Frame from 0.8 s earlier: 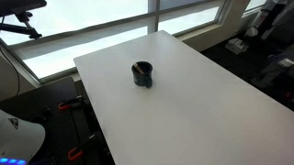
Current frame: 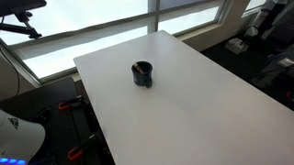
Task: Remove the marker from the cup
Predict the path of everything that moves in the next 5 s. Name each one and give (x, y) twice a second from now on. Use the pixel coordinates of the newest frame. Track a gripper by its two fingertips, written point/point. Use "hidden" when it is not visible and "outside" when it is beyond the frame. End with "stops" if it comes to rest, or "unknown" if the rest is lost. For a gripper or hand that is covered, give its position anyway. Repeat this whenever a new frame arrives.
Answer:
gripper: outside (119, 14)/outside (129, 30)/(126, 14) (132, 42)/(130, 27) (132, 44)/(130, 29) (131, 45)/(130, 29) (131, 45)/(129, 29) (137, 47)/(137, 29) (146, 56)/(147, 40) (146, 58)/(148, 47) (144, 59)/(146, 49)

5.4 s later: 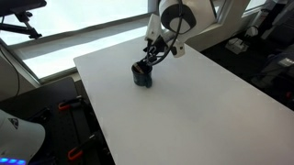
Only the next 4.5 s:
marker with red cap: (141, 71) (141, 71) (141, 71) (141, 71) (141, 71) (141, 70) (143, 67) (148, 67) (154, 76) (161, 92)
gripper: (142, 63)/(145, 52) (137, 66)/(140, 56) (135, 68)/(138, 58) (134, 69)/(137, 61) (134, 67)/(135, 64) (133, 67)/(134, 64) (131, 60)/(131, 57) (137, 61)/(138, 58) (146, 68)/(147, 65) (151, 86)/(153, 83)

